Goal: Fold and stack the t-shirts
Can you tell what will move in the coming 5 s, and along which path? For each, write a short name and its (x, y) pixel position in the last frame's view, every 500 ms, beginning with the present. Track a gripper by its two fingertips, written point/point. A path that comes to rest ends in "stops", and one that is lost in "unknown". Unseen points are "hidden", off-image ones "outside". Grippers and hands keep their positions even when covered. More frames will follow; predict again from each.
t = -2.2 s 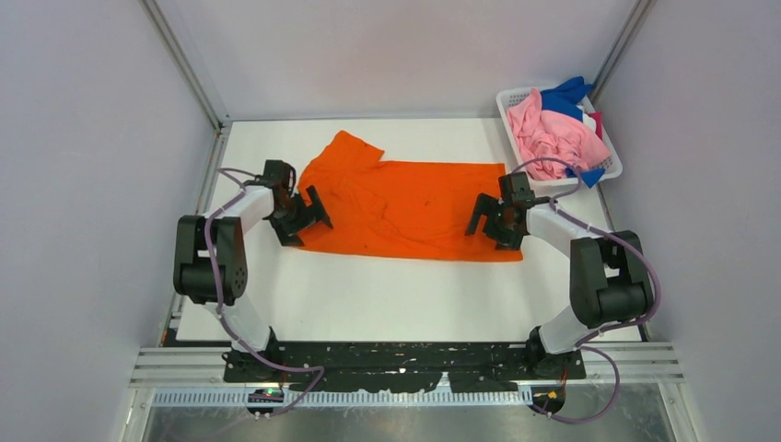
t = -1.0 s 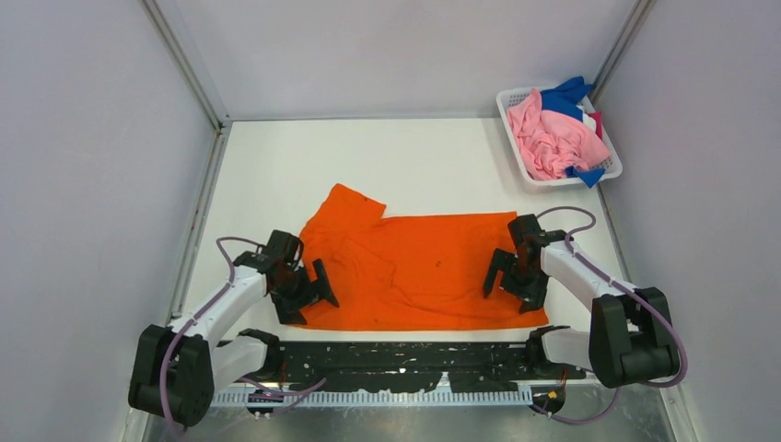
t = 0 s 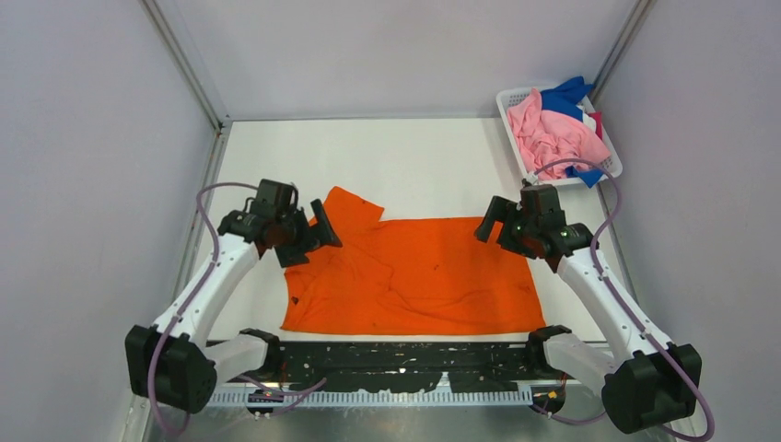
robot's left gripper: (308, 260)/(340, 243) (327, 201)/(357, 188) (333, 183)/(360, 169) (336, 189)/(361, 173) (344, 194)/(348, 192) (345, 197)/(346, 197) (351, 196)/(352, 195) (353, 201)/(354, 201) (357, 200)/(358, 200) (356, 215)/(357, 215) (347, 242)/(348, 242)
robot's right gripper: (476, 235)/(507, 246) (473, 225)/(504, 235) (472, 229)/(503, 239) (474, 227)/(505, 237) (475, 228)/(506, 238) (487, 211)/(519, 222) (494, 205)/(523, 217) (501, 213)/(516, 220) (509, 216)/(510, 217) (507, 220)/(509, 220) (513, 232)/(515, 232)

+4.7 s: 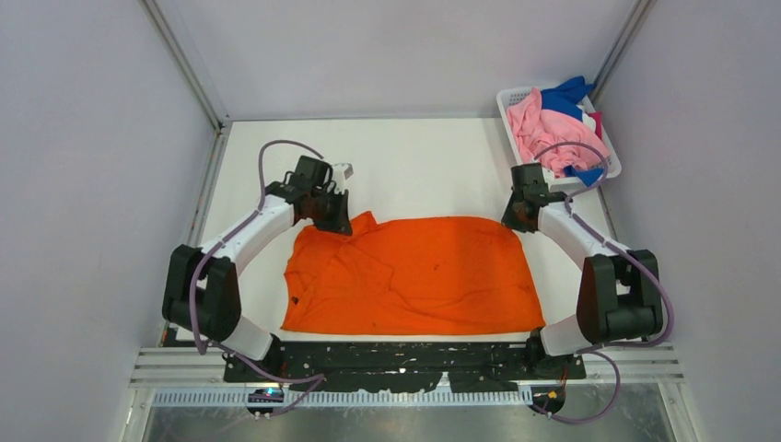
orange t-shirt: (411, 277) (414, 286) (414, 291) (414, 294) (414, 294) (414, 294) (415, 291) (417, 257) (406, 238) (404, 231) (403, 230)
robot's left gripper: (350, 232)/(351, 232) (343, 251)/(344, 251) (337, 262)/(338, 262) (334, 279)/(335, 279) (317, 315)/(339, 312) (318, 294)/(351, 288) (328, 280)/(356, 262) (353, 188)/(375, 167) (393, 144)/(400, 118) (391, 138)/(397, 112) (387, 101)/(404, 81)
robot's right gripper: (510, 225)/(512, 225) (516, 240)/(518, 241) (521, 251)/(522, 252) (519, 257)/(521, 258) (517, 267)/(541, 274) (503, 247)/(538, 258) (466, 255)/(495, 263) (457, 264)/(485, 269) (397, 288)/(420, 279) (374, 294)/(395, 279) (424, 248)/(452, 244)

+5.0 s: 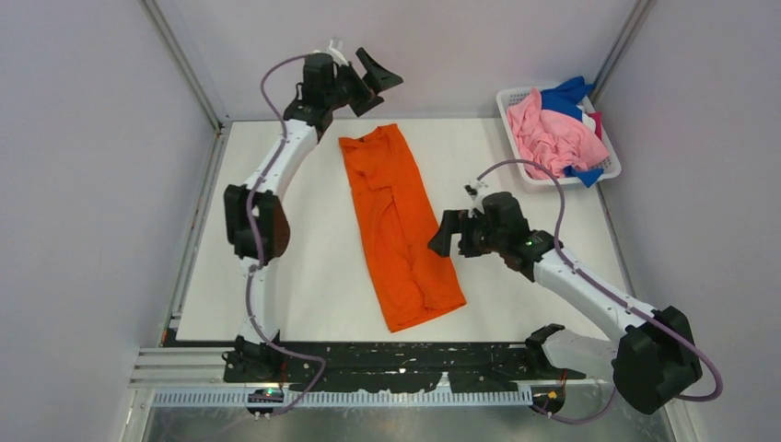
orange t-shirt: (403, 230) (403, 230) (403, 230) (403, 230) (403, 230) (400, 239) (402, 246) (401, 230) (400, 218) (399, 213) (399, 210)
robot's left gripper: (385, 99)/(403, 80) (362, 264)/(392, 264) (373, 312)/(395, 315) (386, 326)/(396, 327) (391, 328)/(391, 328) (369, 340)/(370, 340) (374, 335)/(375, 335) (375, 283)/(375, 283) (367, 244)/(368, 244) (365, 227)/(365, 227) (367, 222)/(368, 222)
robot's right gripper: (428, 248)/(456, 245) (453, 276)/(482, 277) (456, 297)/(475, 298) (457, 302)/(472, 303) (455, 302)/(459, 302) (445, 341)/(446, 340) (439, 332)/(440, 331) (436, 282)/(438, 282) (436, 246)/(437, 247) (434, 224)/(435, 224) (433, 218)/(434, 219)

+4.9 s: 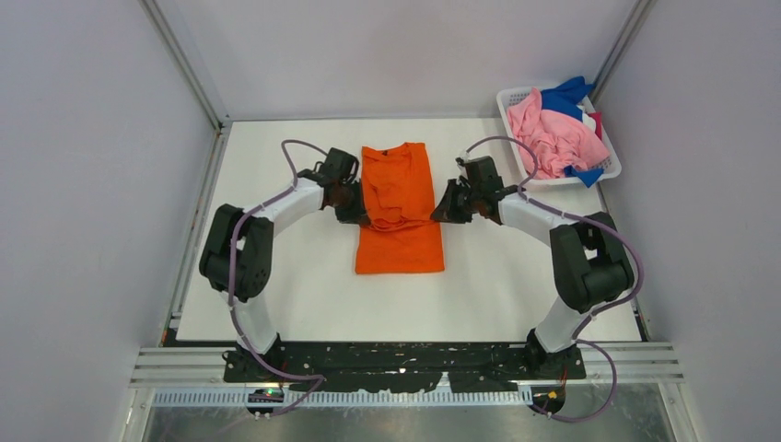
orange t-shirt: (399, 210) (399, 210) (399, 210) (399, 210) (399, 210) (399, 210) (400, 241) (398, 234) (396, 224) (394, 218) (395, 214)
robot's left gripper: (367, 222)/(368, 222) (350, 208)/(379, 198) (339, 249)/(368, 238) (345, 270)/(367, 262) (364, 273)/(365, 272) (366, 273)/(366, 272) (359, 304)/(359, 304) (357, 280)/(358, 280) (352, 225)/(353, 225) (351, 196)/(352, 196) (355, 188)/(356, 188)
robot's right gripper: (433, 218)/(434, 218) (425, 197)/(448, 206) (435, 223)/(461, 230) (435, 259)/(461, 266) (430, 259)/(455, 268) (435, 268)/(439, 269) (444, 297)/(446, 298) (442, 267)/(443, 267) (438, 220)/(439, 221) (432, 195)/(433, 196) (430, 187)/(431, 187)

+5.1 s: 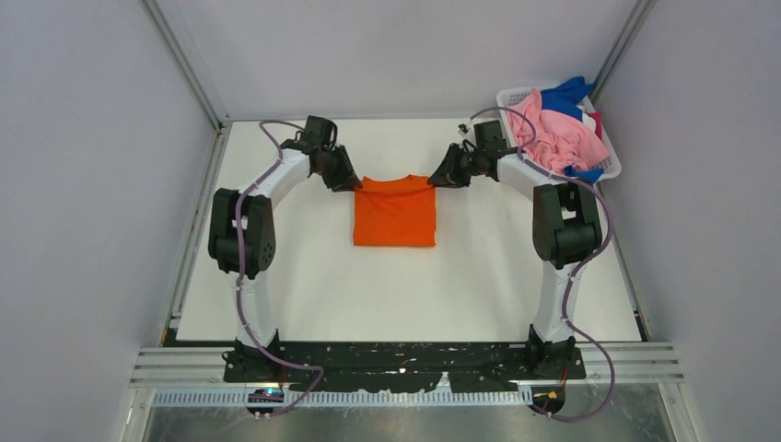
orange t-shirt: (395, 212) (395, 212) (395, 212) (395, 211) (395, 210) (395, 210) (390, 206) (358, 186) (311, 166) (284, 158) (275, 155)
robot's left gripper: (354, 188)/(360, 184) (349, 181)/(374, 164) (367, 184)/(390, 167) (368, 191)/(390, 172) (349, 183)/(375, 167) (349, 213)/(367, 204) (363, 209)/(364, 208) (331, 172)/(332, 172) (277, 159)/(278, 158) (254, 149)/(255, 148) (245, 147)/(245, 146)
robot's right gripper: (429, 183)/(432, 184) (422, 173)/(443, 183) (405, 175)/(423, 184) (404, 176)/(423, 189) (420, 170)/(443, 179) (443, 203)/(469, 210) (450, 199)/(477, 205) (461, 196)/(489, 202) (470, 197)/(496, 205) stops

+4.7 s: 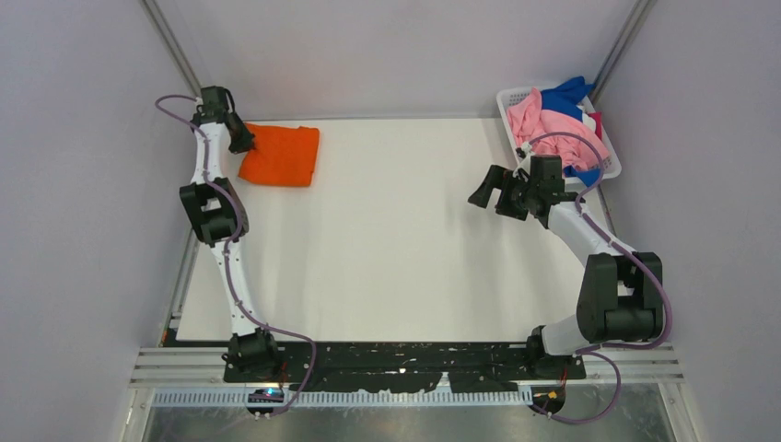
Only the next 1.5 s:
robot's left gripper: (251, 148)/(252, 147) (237, 151)/(249, 142) (226, 135)/(256, 115) (309, 242)/(343, 235)
robot's right gripper: (470, 201)/(496, 210) (470, 201)/(496, 210) (475, 205)/(502, 214) (483, 228)/(511, 236)

